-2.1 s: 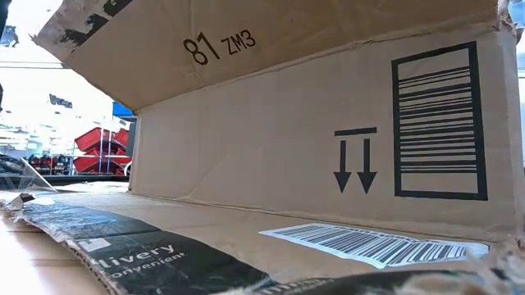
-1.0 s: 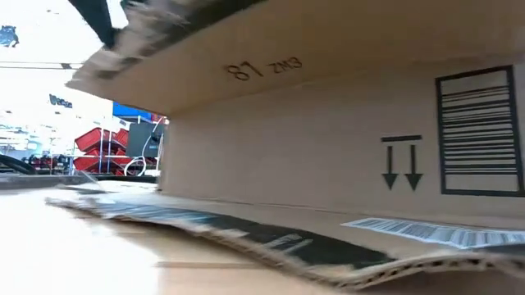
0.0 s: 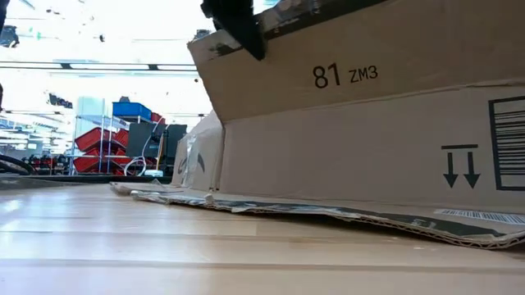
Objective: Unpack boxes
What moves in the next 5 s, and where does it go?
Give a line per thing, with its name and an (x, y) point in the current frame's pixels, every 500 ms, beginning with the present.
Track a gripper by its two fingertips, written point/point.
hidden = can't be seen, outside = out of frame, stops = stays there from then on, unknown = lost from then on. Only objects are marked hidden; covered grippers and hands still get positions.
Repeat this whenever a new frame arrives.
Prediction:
brown cardboard box: (361, 135) (357, 127) (329, 92) (292, 80) (258, 73) (235, 70) (219, 74) (204, 77) (209, 84) (221, 91) (238, 94)
left gripper: (260, 60)/(264, 54) (267, 104)/(269, 97) (246, 25)/(249, 20) (227, 7)/(231, 2) outside outside outside outside outside outside outside

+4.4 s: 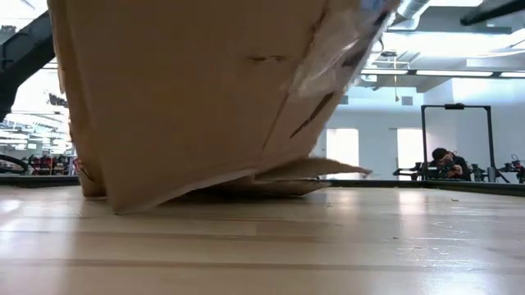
brown cardboard box: (217, 90) (235, 93) (252, 96) (267, 100) (271, 102) (285, 105) (291, 107) (308, 131) (305, 179) (290, 199) (281, 195)
left gripper: outside outside outside outside outside outside outside (210, 113)/(220, 111) (214, 115)/(222, 114) (206, 131)/(212, 130) (188, 157)/(195, 155)
right gripper: (460, 22)/(464, 25) outside outside outside outside outside outside outside (396, 166)/(403, 165) (403, 172)/(410, 171) (415, 182)/(422, 182)

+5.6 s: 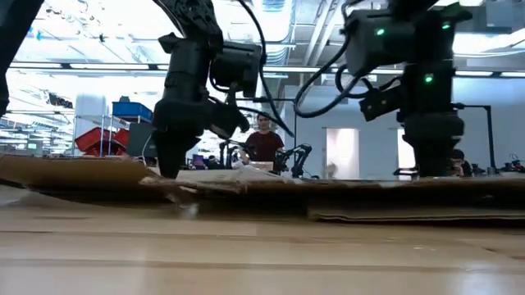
left gripper: (167, 187)/(173, 185) (175, 177)/(180, 175) (172, 176)/(178, 173) (165, 159)/(171, 157) (182, 95)/(187, 94) (197, 63)/(203, 61) (213, 25)/(217, 22) outside (140, 20)/(144, 17) (134, 35)/(137, 32) outside
right gripper: (430, 195)/(437, 195) (428, 163)/(435, 163) (451, 166)/(459, 166) (450, 163)/(462, 162) (422, 109)/(434, 107) (390, 99)/(395, 102) (354, 66)/(358, 67) (370, 11)/(374, 13) (386, 11)/(388, 14) (403, 36)/(405, 41) (415, 59)/(416, 64)

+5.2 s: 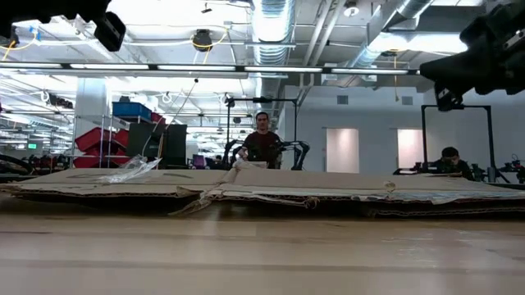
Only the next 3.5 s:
left gripper: outside (119, 12)/(122, 9) (127, 52)/(129, 47) (132, 68)/(133, 63) stops

